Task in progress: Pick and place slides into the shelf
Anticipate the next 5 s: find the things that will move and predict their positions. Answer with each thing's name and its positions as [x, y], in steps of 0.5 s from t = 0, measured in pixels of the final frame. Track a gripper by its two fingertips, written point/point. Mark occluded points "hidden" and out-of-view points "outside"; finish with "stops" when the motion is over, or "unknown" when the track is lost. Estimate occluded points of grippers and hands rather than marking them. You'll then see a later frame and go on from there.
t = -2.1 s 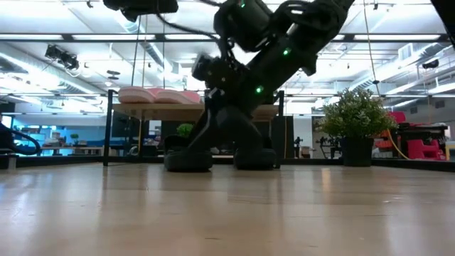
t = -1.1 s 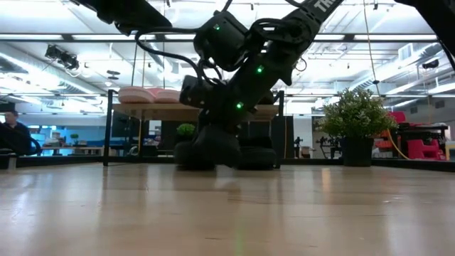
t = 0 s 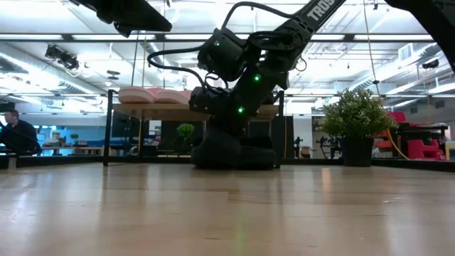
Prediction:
robot's left gripper: [170, 27]/[170, 26] [170, 27]/[170, 26] [166, 22]/[166, 21] outside outside [132, 4]/[131, 3] [137, 40]/[137, 39] [134, 54]/[134, 53] [133, 60]/[133, 60] [133, 66]/[132, 64] [129, 49]/[128, 47]
robot's right gripper: [209, 157]/[210, 154] [206, 162]/[210, 153] [214, 87]/[219, 87] outside outside [329, 23]/[319, 38] [340, 53]/[331, 66] [353, 57]/[343, 70] [349, 68]/[341, 79] stops

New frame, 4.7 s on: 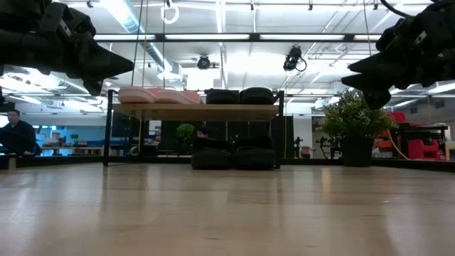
robot's left gripper: [133, 66]/[132, 64] [125, 38]/[124, 35] [116, 19]/[115, 17] [116, 19]/[115, 17] [118, 28]/[116, 24] stops

